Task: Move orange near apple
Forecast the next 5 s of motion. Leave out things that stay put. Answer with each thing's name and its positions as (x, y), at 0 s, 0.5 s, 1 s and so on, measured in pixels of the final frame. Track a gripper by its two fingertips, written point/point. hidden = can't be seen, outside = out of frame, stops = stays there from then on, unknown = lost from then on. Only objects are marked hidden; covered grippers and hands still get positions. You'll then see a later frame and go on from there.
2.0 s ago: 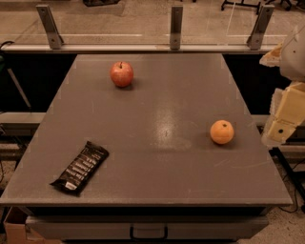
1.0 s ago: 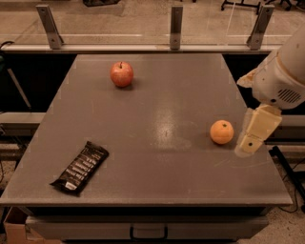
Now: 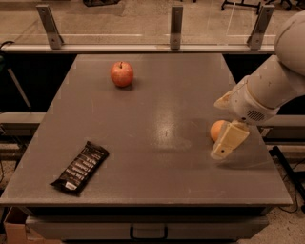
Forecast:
orange: (222, 132) (222, 132) (228, 132) (223, 131) (221, 131) (222, 130) (224, 126) (225, 125) (222, 125) (218, 122) (214, 122)
robot gripper: (215, 156)/(215, 104) (209, 138)/(210, 114) (206, 116)/(204, 113) (211, 95)/(209, 91) (216, 96)/(214, 92) (218, 114)/(217, 102) (222, 144)/(220, 109) (229, 157)/(225, 93) (229, 160)/(225, 94) (226, 157)/(224, 101) (218, 145)/(217, 109)

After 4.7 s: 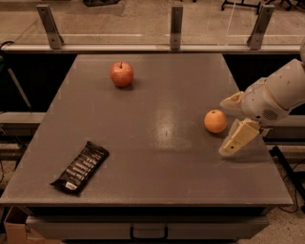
orange: (215, 121) (214, 122) (211, 113) (208, 103) (186, 98) (158, 92) (138, 84) (141, 79) (140, 80) (137, 81) (137, 82)
robot gripper: (223, 152)/(221, 104) (215, 141)/(215, 111) (209, 127)/(210, 104) (206, 117)/(207, 93) (184, 113)/(187, 89) (157, 106)/(160, 82) (136, 97)/(140, 76) (138, 92)/(142, 71) (137, 92)/(141, 72) (134, 93)/(138, 74) (136, 98)/(145, 65)

